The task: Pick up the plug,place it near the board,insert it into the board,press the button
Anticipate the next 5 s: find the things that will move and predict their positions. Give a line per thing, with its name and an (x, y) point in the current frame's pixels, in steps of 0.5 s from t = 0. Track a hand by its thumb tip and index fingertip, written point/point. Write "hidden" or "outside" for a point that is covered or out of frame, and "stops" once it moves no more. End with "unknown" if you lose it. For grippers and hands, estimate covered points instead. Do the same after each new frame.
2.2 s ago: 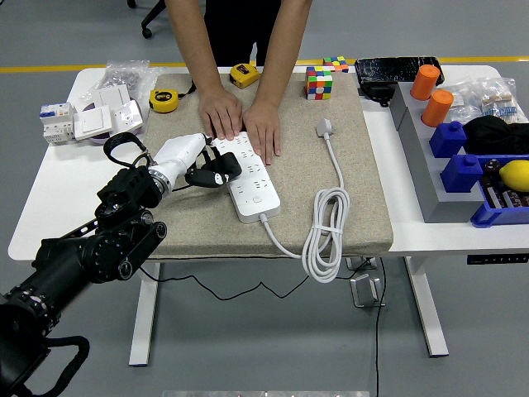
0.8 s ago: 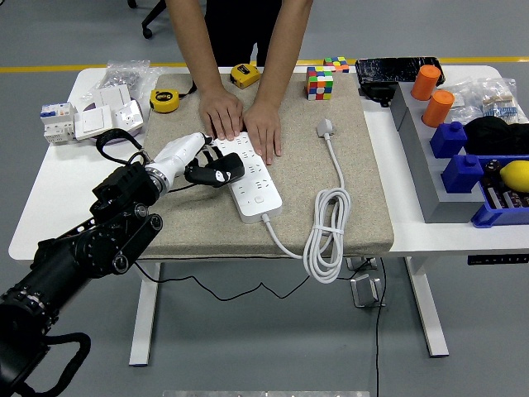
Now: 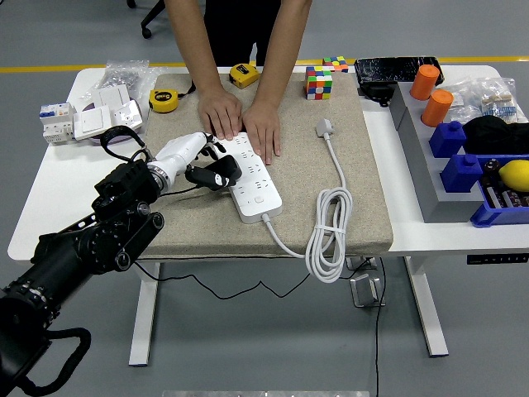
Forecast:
five-fingered robot hand: (235, 183)/(225, 151) (228, 183)/(220, 154) (226, 180)/(219, 154) (226, 174)/(221, 152) (225, 170)/(220, 148) (221, 148)/(214, 131) (223, 128)/(216, 111) (228, 150)/(211, 122) (230, 165)/(210, 140) (245, 171)/(230, 145) (242, 181)/(230, 148)

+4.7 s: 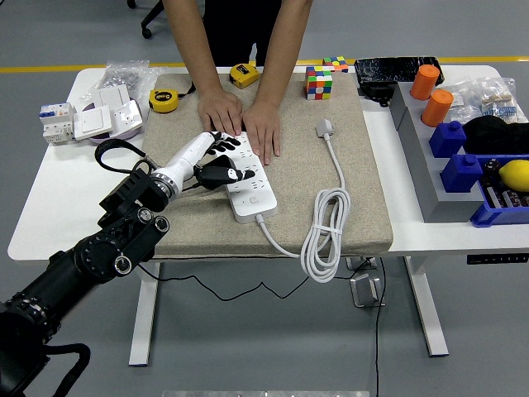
black power adapter plug: (217, 172) (217, 172) (217, 172) (217, 172) (217, 172) (216, 168) (222, 160) (229, 170) (222, 178) (217, 176) (215, 175)
five-fingered robot hand: (254, 174)/(240, 144) (236, 184)/(225, 150) (228, 184)/(221, 158) (229, 184)/(220, 158) (229, 184)/(219, 159) (227, 179)/(214, 157) (233, 170)/(219, 149) (239, 183)/(228, 157) (235, 186)/(229, 158) (229, 180)/(224, 152) (225, 180)/(219, 152)

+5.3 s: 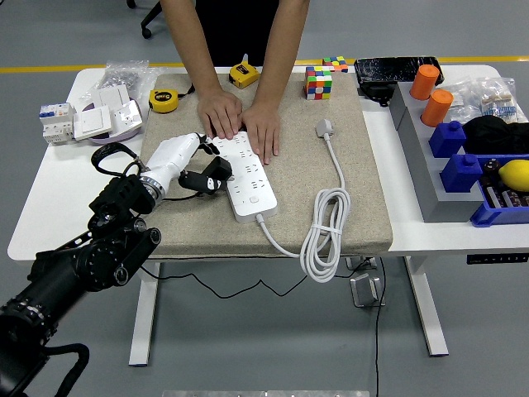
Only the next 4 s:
black power adapter plug: (214, 175) (187, 151) stops
white power strip: (245, 177) (229, 172) (239, 165) (248, 165) (255, 156) (255, 156) (264, 157) (262, 168) (264, 176)
coiled white power cord: (326, 227) (292, 235) (293, 234) (298, 236) (313, 234) (313, 233) (343, 182) (339, 194) (345, 202)
five-fingered robot hand: (225, 184)/(218, 153) (137, 125)/(110, 83) (175, 147)/(147, 108) (64, 101)/(91, 80) (8, 84)/(49, 72) (48, 83)/(81, 71) (63, 76)/(92, 65) (81, 74)/(104, 63) (89, 79)/(105, 69)
human hand on the left: (241, 124)/(236, 133) (242, 120)/(238, 131) (247, 117)/(245, 127) (243, 108)/(234, 132) (253, 112)/(231, 132) (270, 122)/(231, 139) (268, 121)/(233, 141) (268, 133)/(231, 150) (265, 140)/(230, 159)
human hand on the right: (239, 127)/(257, 154) (243, 121)/(252, 150) (246, 109)/(257, 140) (235, 118)/(271, 149) (275, 115)/(284, 130) (313, 206)/(330, 215) (331, 157)/(352, 154) (325, 169)/(345, 168) (333, 179)/(353, 176)

